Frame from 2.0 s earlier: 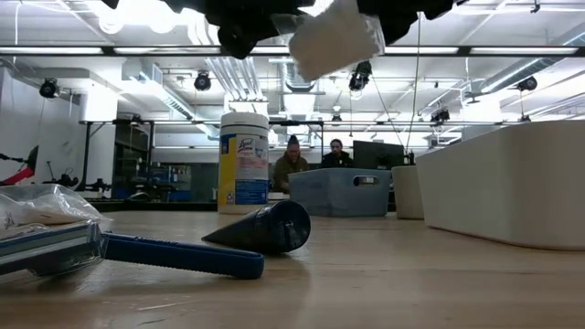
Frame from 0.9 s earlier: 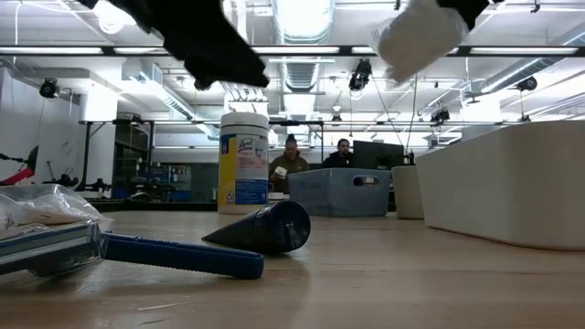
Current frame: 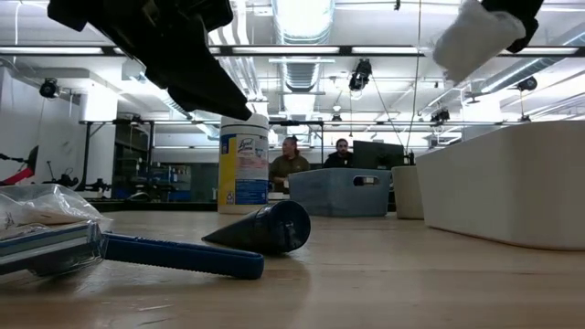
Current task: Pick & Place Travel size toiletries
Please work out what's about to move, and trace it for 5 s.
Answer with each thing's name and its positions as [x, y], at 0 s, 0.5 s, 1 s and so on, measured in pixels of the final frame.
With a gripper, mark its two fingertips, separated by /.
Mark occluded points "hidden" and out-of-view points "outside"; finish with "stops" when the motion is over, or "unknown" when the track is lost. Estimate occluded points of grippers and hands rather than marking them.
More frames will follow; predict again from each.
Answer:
white cotton pads packet: [475, 40] [539, 82] [573, 112] [580, 118] [580, 119] hidden hidden hidden hidden hidden hidden
robot's left gripper: [247, 114]/[243, 104] [246, 115]/[242, 104] [246, 115]/[242, 104] [245, 115]/[241, 103] [245, 115]/[241, 103] [245, 115]/[241, 103] [244, 114]/[241, 103] [241, 114]/[236, 102] [236, 114]/[230, 101] [232, 119]/[227, 105] [235, 109]/[231, 91]
robot's right gripper: [482, 11]/[482, 11] [546, 63]/[546, 63] [581, 93]/[581, 93] [581, 93]/[581, 93] [580, 91]/[581, 95] [577, 85]/[580, 98] [533, 68]/[534, 87] [477, 52]/[473, 71] [443, 66]/[439, 78] [417, 40]/[413, 49] [443, 20]/[439, 25]

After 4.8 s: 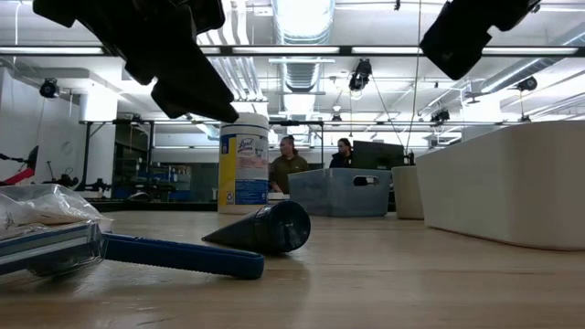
blue disposable razor: [130, 250] [130, 250] [130, 250] [130, 250] [130, 250] [133, 243] [132, 241] [151, 115] [172, 35] [190, 49] [239, 55]
blue disposable razor: [44, 249] [44, 249] [44, 249] [44, 249] [44, 249] [57, 248] [60, 244] [94, 244] stops
robot's left gripper: [233, 117]/[229, 101] [224, 97]/[214, 74] [196, 67]/[172, 31] [177, 140]/[142, 111] [187, 237]/[145, 235] [199, 247]/[176, 257] [190, 251]/[186, 253] [222, 119]/[216, 116] [233, 31]/[228, 24] [240, 49]/[235, 43] [275, 55]/[274, 52]
robot's right gripper: [428, 40]/[424, 46] outside/[451, 4] outside outside outside outside outside outside outside outside [294, 3]/[289, 17]

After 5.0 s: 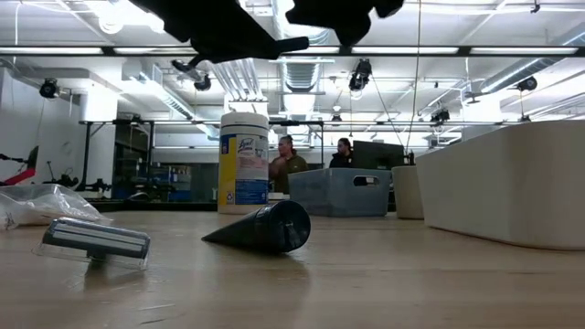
blue disposable razor: [239, 55] [249, 60] [258, 66] [269, 79] [282, 102] [307, 114] [345, 135] [368, 155] [374, 163] hidden hidden
robot's left gripper: [275, 55]/[274, 52] [281, 57]/[281, 55] [282, 66]/[282, 64] [282, 72]/[282, 70] [278, 58]/[277, 53] [265, 64]/[262, 60] [257, 75]/[253, 72] stops
robot's right gripper: [294, 3]/[289, 17] [288, 49]/[287, 53] [290, 65]/[290, 66] [293, 77]/[292, 77] [301, 97]/[301, 97] [322, 102]/[322, 102] [356, 125]/[357, 124] [373, 150]/[375, 150] [364, 145]/[368, 145] [360, 143]/[369, 143] [356, 144]/[366, 145]

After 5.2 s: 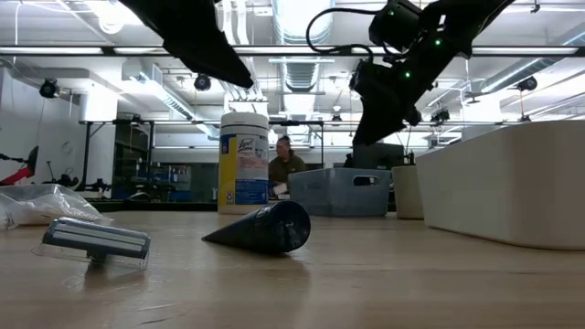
blue disposable razor: [94, 244] [94, 244] [94, 244] [94, 244] [94, 244] [94, 244] [119, 227] [144, 210] [172, 186] [206, 150] [239, 115]
robot's left gripper: [249, 84]/[247, 77] [238, 101]/[230, 93] [202, 141]/[183, 139] [172, 161]/[137, 160] [150, 214]/[100, 219] [143, 245]/[94, 256] [131, 246]/[113, 250] [129, 234]/[121, 234] [153, 194]/[146, 193] [177, 138]/[171, 136] [215, 121]/[212, 120]
robot's right gripper: [354, 143]/[363, 144] [350, 135]/[356, 138] [359, 123]/[363, 128] [365, 95]/[367, 101] [376, 89]/[377, 96] [374, 89]/[377, 100] [374, 91]/[379, 105] [373, 88]/[380, 107] [375, 89]/[382, 109] [376, 95]/[382, 110] [354, 128]/[357, 135]

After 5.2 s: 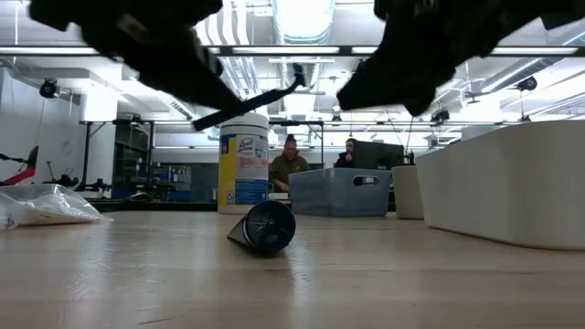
blue disposable razor: [252, 101] [283, 77] [295, 54] [296, 52] [296, 52] [299, 46] [302, 41] [303, 46] [303, 64] [302, 92] [308, 106]
robot's left gripper: [242, 111]/[240, 110] [274, 84]/[273, 83] [286, 64]/[285, 62] [286, 63]/[286, 62] [288, 62]/[288, 60] [293, 51]/[293, 50] [293, 52]/[293, 49] [292, 55]/[293, 51] [268, 40]/[267, 33] [261, 51]/[260, 44] [260, 53]/[259, 46]
robot's right gripper: [338, 99]/[339, 106] [314, 91]/[319, 100] [295, 53]/[297, 68] [296, 55]/[297, 61] [295, 51]/[295, 54] [296, 32]/[296, 34] [297, 34]/[297, 37] [297, 40]/[297, 43] [299, 63]/[299, 65] [298, 88]/[299, 90] [304, 103]/[306, 104]

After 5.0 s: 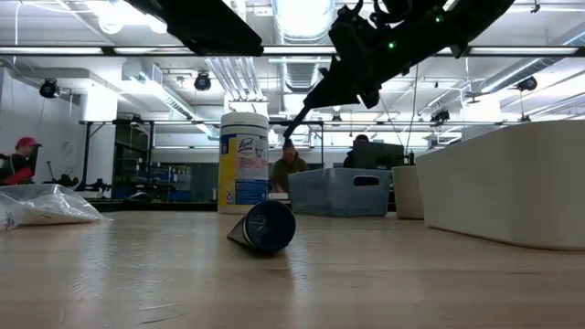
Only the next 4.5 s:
blue disposable razor: [308, 106] [323, 104] [343, 114] [361, 135] [363, 139] hidden hidden hidden hidden hidden
robot's left gripper: [260, 53]/[259, 46] [260, 53]/[259, 46] [260, 53]/[259, 46] [260, 53]/[260, 45] [263, 49]/[263, 39] [263, 72]/[262, 66] [266, 82]/[261, 82] [266, 82]/[262, 81] [266, 80]/[264, 75] [258, 67]/[252, 56]
robot's right gripper: [304, 103]/[306, 104] [320, 101]/[321, 102] [340, 109]/[341, 109] [359, 131]/[361, 132] [361, 132]/[362, 133] [359, 138]/[361, 138] [339, 158]/[343, 159] [336, 154]/[349, 156] [341, 124]/[355, 132] [347, 95]/[355, 109]

